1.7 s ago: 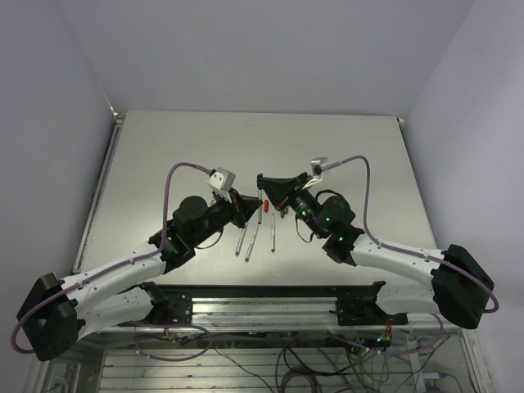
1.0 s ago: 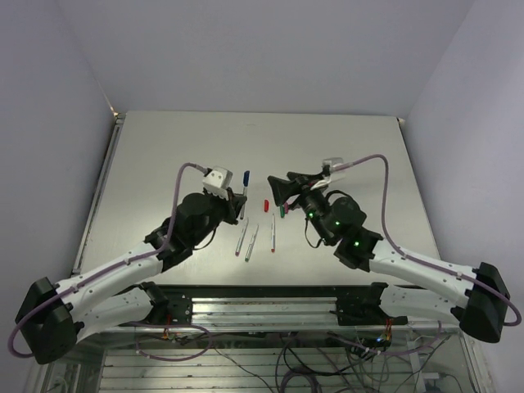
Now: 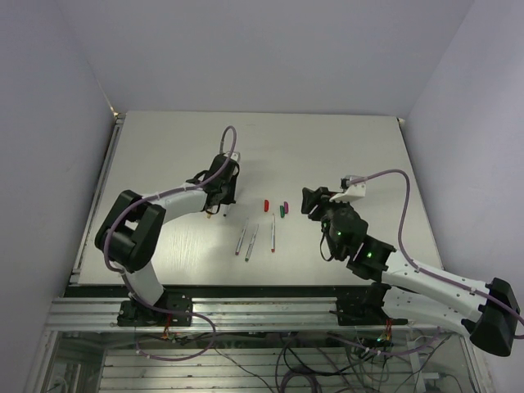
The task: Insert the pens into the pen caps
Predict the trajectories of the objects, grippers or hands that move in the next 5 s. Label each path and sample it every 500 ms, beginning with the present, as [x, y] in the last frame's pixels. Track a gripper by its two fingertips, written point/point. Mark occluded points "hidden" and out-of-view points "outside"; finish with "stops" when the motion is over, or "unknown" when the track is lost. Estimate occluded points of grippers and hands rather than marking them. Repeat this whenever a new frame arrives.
robot's left gripper: [230, 197]/[230, 197] [225, 200]/[225, 200] [219, 199]/[223, 200] [223, 186]/[228, 186] [232, 213]/[238, 215] [237, 230]/[245, 233] [236, 237]/[245, 240] [237, 240]/[245, 243] [242, 241]/[242, 241] [245, 237]/[245, 237] [245, 223]/[245, 223]
robot's right gripper: [305, 188]/[319, 189] [303, 191]/[317, 193] [299, 194]/[313, 196] [300, 194]/[315, 196] [313, 190]/[326, 193] [311, 192]/[324, 195] [311, 195]/[323, 198] [309, 195]/[321, 198] [309, 196]/[321, 199] [298, 189]/[307, 190] [287, 200]/[297, 200]

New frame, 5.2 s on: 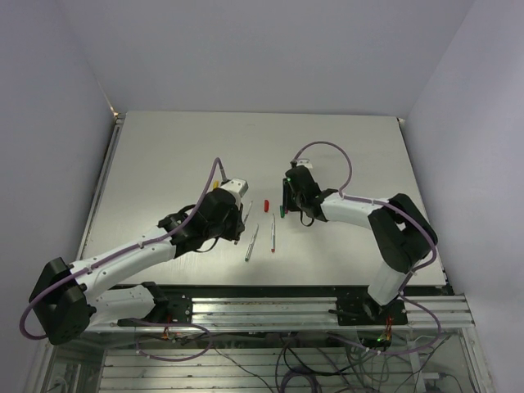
white pen with purple tip: [244, 223] [244, 224] [246, 226] [257, 224] [276, 217] [283, 215] [283, 212] [283, 211] [282, 212] [278, 214] [273, 215]
purple pen cap: [287, 207] [287, 207] hidden hidden [293, 180] [293, 179] [292, 180] [290, 183] [287, 187] [282, 192] [275, 193]
robot's left gripper: [244, 228]/[244, 228] [243, 231]/[243, 231] [245, 231]/[245, 231] [254, 229]/[254, 229] [278, 224]/[278, 224] [282, 219]/[282, 219] [283, 219]/[283, 219] [282, 218]/[282, 218] [282, 217]/[282, 217] [280, 216]/[280, 216] [272, 217]/[272, 217]
robot's right gripper: [284, 202]/[293, 202] [284, 204]/[291, 203] [289, 205]/[290, 205] [292, 183]/[294, 183] [293, 176]/[295, 176] [295, 173]/[296, 173] [295, 174]/[295, 174] [293, 176]/[293, 175] [289, 180]/[290, 180] [283, 187]/[284, 186] [272, 191]/[273, 191]

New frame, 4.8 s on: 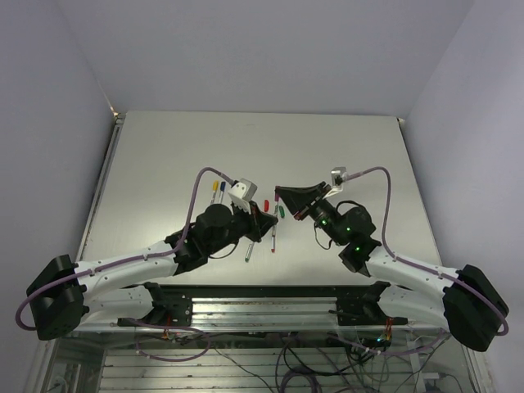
white pen with purple tip: [275, 216] [271, 212] [267, 209] [264, 207] hidden [234, 205] [234, 204] [234, 204] hidden hidden [234, 204]
purple pen cap: [277, 194] [273, 191] [269, 187] [267, 186] hidden hidden hidden hidden hidden hidden [238, 188]
robot's left gripper: [276, 217]/[276, 217] [268, 216]/[268, 216] [263, 215]/[263, 215] [264, 211]/[264, 211] [244, 205]/[244, 205] [238, 204]/[238, 204] [237, 203]/[237, 203] [231, 196]/[237, 197] [229, 205]/[236, 206] [248, 224]/[254, 227] [247, 237]/[254, 241]
robot's right gripper: [277, 190]/[278, 189] [270, 193]/[271, 193] [264, 191]/[265, 191] [270, 186]/[281, 182] [291, 186]/[304, 185] [294, 193]/[307, 192] [292, 197]/[305, 196] [291, 198]/[305, 198] [298, 193]/[311, 194] [290, 203]/[300, 203] [288, 204]/[298, 203]

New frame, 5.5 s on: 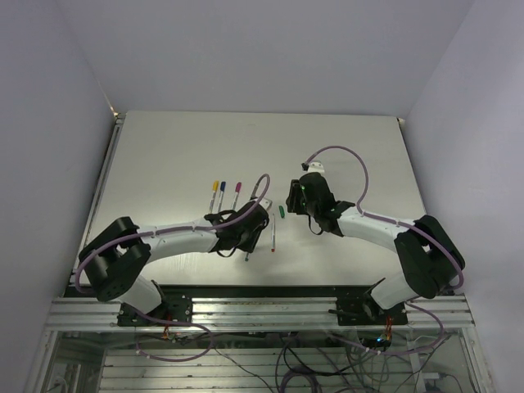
white pen with green tip: [252, 243] [252, 243] [251, 244] [250, 246] [249, 241] [248, 239] [248, 241] [251, 241] [263, 233] [278, 217] [279, 214]
green pen cap: [282, 211] [282, 211] [282, 211] [282, 211] hidden hidden hidden hidden [291, 186] [299, 181] [295, 181]
robot's left gripper: [246, 241]/[253, 244] [246, 243]/[253, 247] [251, 244]/[253, 246] [253, 245]/[253, 245] [251, 241]/[251, 241] [249, 240]/[249, 240] [248, 243]/[248, 243] [250, 243]/[250, 243] [263, 235]/[263, 235] [279, 221]/[279, 221] [281, 216]/[281, 216]
robot's right gripper: [287, 201]/[297, 201] [287, 200]/[296, 200] [287, 201]/[296, 201] [287, 201]/[297, 201] [279, 204]/[289, 203] [278, 210]/[287, 208] [281, 210]/[287, 209] [282, 208]/[283, 208] [292, 185]/[293, 185] [299, 179]/[300, 178] [299, 173]/[300, 173]

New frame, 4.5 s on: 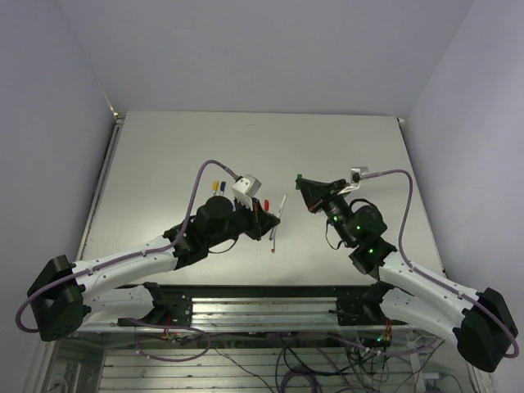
white pen with green tip: [278, 217] [279, 214] [281, 212] [281, 211] [280, 210] [279, 212] [273, 214] [264, 216] [257, 214] [253, 210] [249, 206]
green pen cap: [299, 181] [295, 181] [291, 180] [289, 181] [288, 183] [282, 187] [271, 191] [263, 193] hidden hidden hidden
robot's left gripper: [279, 220]/[279, 220] [281, 216]/[281, 216] [281, 216]/[281, 216] [281, 216]/[281, 216] [281, 214]/[281, 214] [281, 212]/[281, 212] [274, 213]/[274, 213] [263, 211]/[263, 211] [259, 207]/[259, 207] [250, 216]/[250, 216] [248, 206]/[248, 206]
robot's right gripper: [299, 179]/[301, 178] [299, 173]/[300, 173] [291, 177]/[292, 177] [290, 178]/[291, 178] [289, 180]/[290, 179] [281, 186]/[282, 185] [270, 191]/[271, 191] [262, 193]/[263, 192] [257, 195]/[263, 193] [286, 172]/[309, 171] [301, 183]/[322, 185]

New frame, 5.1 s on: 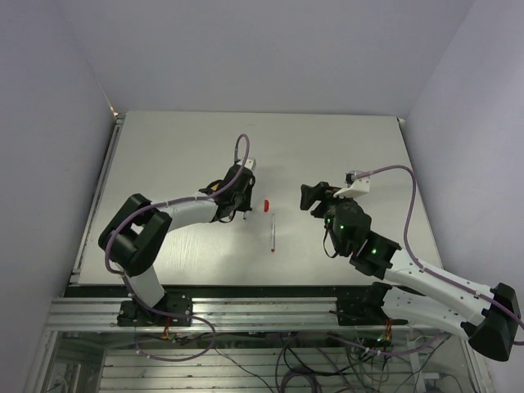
white pen with red tip: [273, 233] [273, 233] [273, 233] [273, 233] [273, 233] [273, 232] [269, 232] [265, 238] [253, 237] [243, 238] [234, 240]
robot's left gripper: [248, 202]/[248, 202] [249, 203]/[253, 204] [248, 191]/[255, 193] [265, 216]/[274, 219] [269, 224]/[280, 229] [266, 231]/[276, 236] [271, 234]/[272, 235] [271, 235]/[271, 235] [254, 235]/[254, 235] [240, 241]/[240, 241] [235, 239]/[235, 239]
robot's right gripper: [304, 185]/[323, 188] [302, 189]/[321, 192] [302, 189]/[321, 192] [316, 185]/[334, 191] [318, 190]/[335, 197] [317, 193]/[333, 199] [317, 192]/[332, 198] [321, 192]/[335, 198] [306, 194]/[321, 198] [279, 201]/[290, 202] [263, 202]/[276, 202]

